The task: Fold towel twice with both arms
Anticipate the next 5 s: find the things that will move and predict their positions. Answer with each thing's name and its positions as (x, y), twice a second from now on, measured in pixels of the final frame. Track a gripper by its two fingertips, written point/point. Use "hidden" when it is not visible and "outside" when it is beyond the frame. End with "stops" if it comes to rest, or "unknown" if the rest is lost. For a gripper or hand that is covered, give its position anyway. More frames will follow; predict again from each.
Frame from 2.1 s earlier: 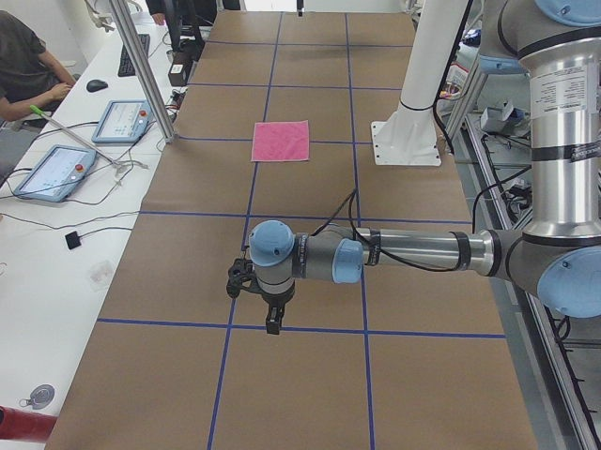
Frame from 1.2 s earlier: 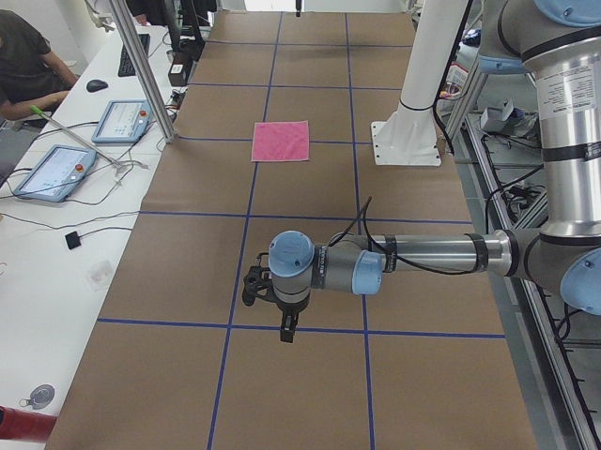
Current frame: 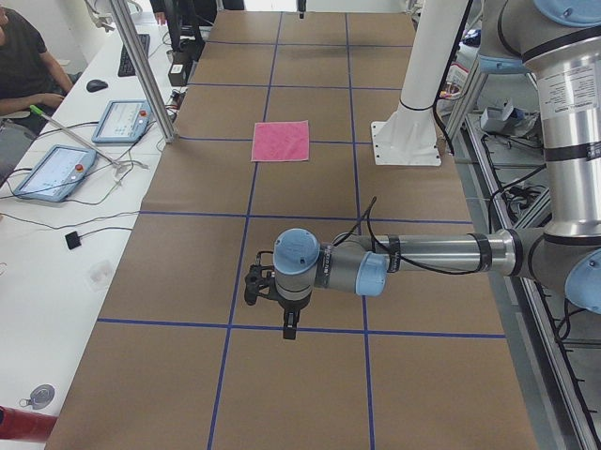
robot's left gripper: (290, 331)/(294, 298) (288, 331)/(294, 297) (287, 329)/(293, 296) (284, 326)/(290, 293) (285, 320)/(291, 288) (280, 307)/(284, 275) (269, 254)/(271, 226) (272, 189)/(269, 167) (282, 169)/(275, 149) (287, 163)/(279, 144) (288, 163)/(279, 144)
robot's right gripper: (305, 22)/(307, 15) (305, 22)/(308, 15) (305, 22)/(306, 15) (304, 22)/(305, 16) (303, 24)/(304, 18) (302, 27)/(303, 21) (296, 38)/(298, 33) (289, 64)/(296, 60) (298, 98)/(309, 94) (303, 117)/(314, 113) (300, 122)/(312, 118)

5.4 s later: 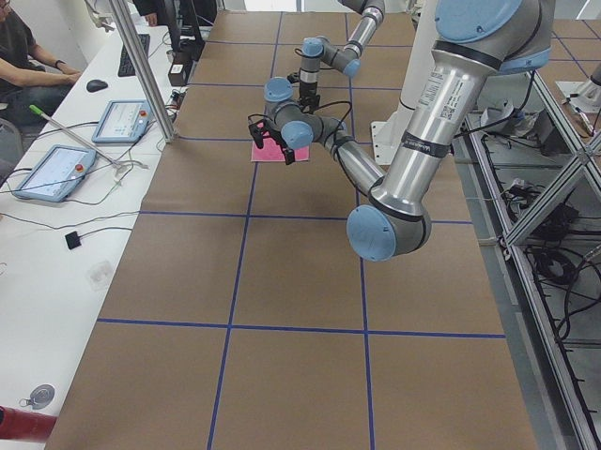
robot's left gripper: (288, 164)/(279, 145) (288, 164)/(279, 145) (288, 165)/(279, 146) (288, 165)/(279, 147) (288, 165)/(279, 147) (291, 165)/(281, 147) (300, 160)/(290, 143) (311, 160)/(302, 145) (313, 159)/(306, 146) (313, 161)/(308, 150) (314, 161)/(310, 153)
robot's right gripper: (300, 124)/(311, 120) (302, 125)/(310, 122) (303, 125)/(310, 122) (303, 125)/(309, 123) (306, 124)/(307, 124) (307, 122)/(307, 122) (309, 117)/(309, 117) stops

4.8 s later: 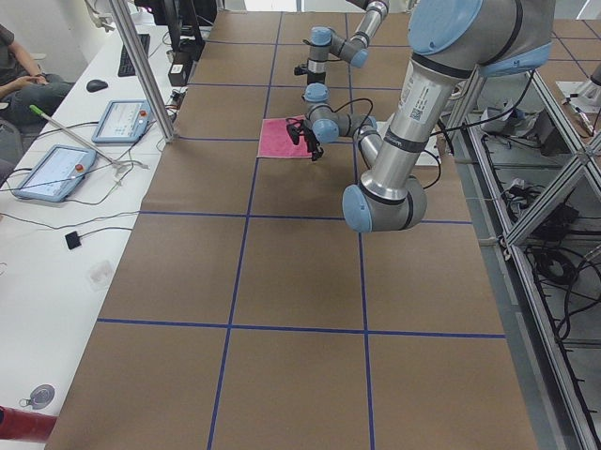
robot's left gripper: (314, 161)/(310, 153) (314, 161)/(310, 153) (314, 161)/(311, 154) (313, 160)/(311, 155) (313, 155)/(313, 155) (312, 148)/(312, 148) (303, 144)/(303, 144) (283, 139)/(283, 139) (271, 141)/(271, 141) (265, 147)/(265, 147) (265, 147)/(265, 147)
robot's right gripper: (313, 116)/(313, 116) (313, 116)/(313, 116) (313, 116)/(313, 116) (313, 116)/(313, 116) (313, 115)/(313, 115) (315, 113)/(315, 113) (311, 111)/(311, 111) (294, 110)/(294, 110) (278, 113)/(278, 113) (272, 114)/(272, 114) (270, 114)/(272, 114)

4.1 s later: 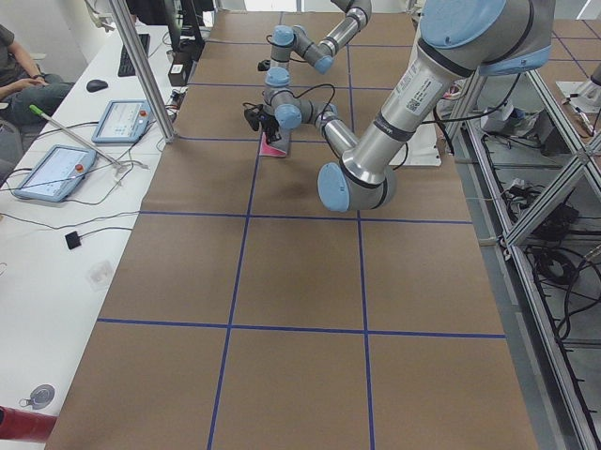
robot's left gripper: (269, 143)/(269, 143) (265, 147)/(265, 147) (264, 148)/(264, 147) (266, 152)/(257, 139) (264, 151)/(254, 135) (264, 151)/(254, 135) (264, 150)/(254, 134) (264, 150)/(254, 134) (264, 151)/(254, 135) (264, 151)/(254, 135) (266, 146)/(256, 129)
robot's right gripper: (275, 113)/(276, 113) (272, 114)/(272, 114) (268, 114)/(273, 113) (261, 112)/(277, 109) (271, 114)/(286, 110) (280, 120)/(294, 116) (282, 121)/(295, 117) (281, 120)/(292, 118) (283, 120)/(288, 118) (285, 119)/(285, 118) (291, 113)/(291, 113)

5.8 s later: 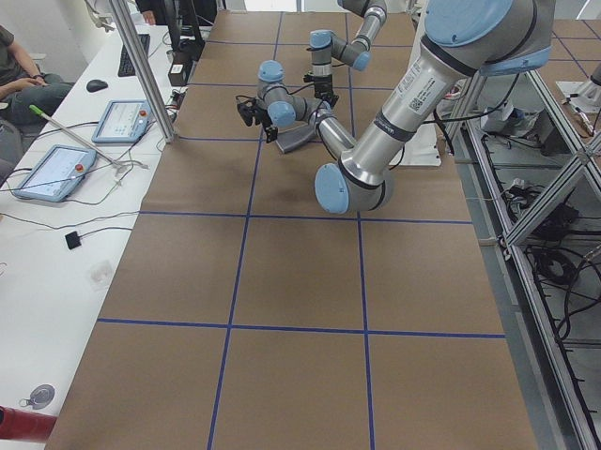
pink and gray towel: (301, 135) (313, 139) stops
robot's left gripper: (268, 142)/(258, 125) (268, 142)/(258, 126) (269, 142)/(259, 125) (272, 139)/(262, 122) (280, 139)/(271, 121) (288, 141)/(279, 123) (297, 145)/(291, 128) (296, 149)/(292, 136) (294, 153)/(291, 142) stops
robot's right gripper: (325, 122)/(326, 122) (340, 128)/(341, 128) (334, 128)/(347, 123) (303, 110)/(320, 107) (286, 96)/(301, 92) (282, 89)/(294, 84) (282, 86)/(293, 81) stops

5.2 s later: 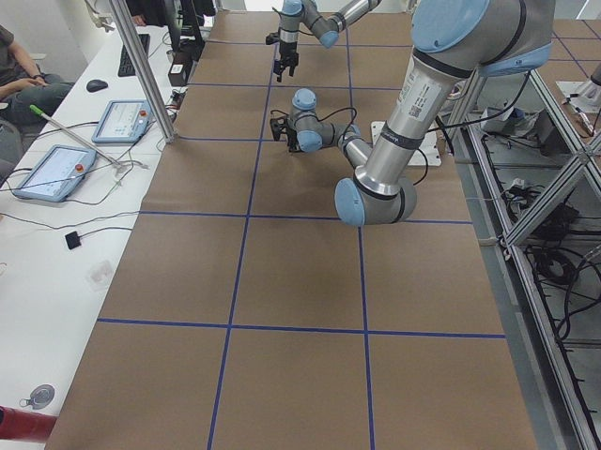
pink and gray towel: (315, 140) (315, 140) (308, 138) (299, 138) (295, 138) stops
robot's left gripper: (291, 152)/(289, 146) (290, 149)/(290, 149) (282, 143)/(282, 143) (269, 140)/(269, 140) (258, 139)/(258, 136) (269, 139)/(266, 122) (296, 146)/(288, 127) (313, 151)/(303, 133) (322, 154)/(314, 139) stops

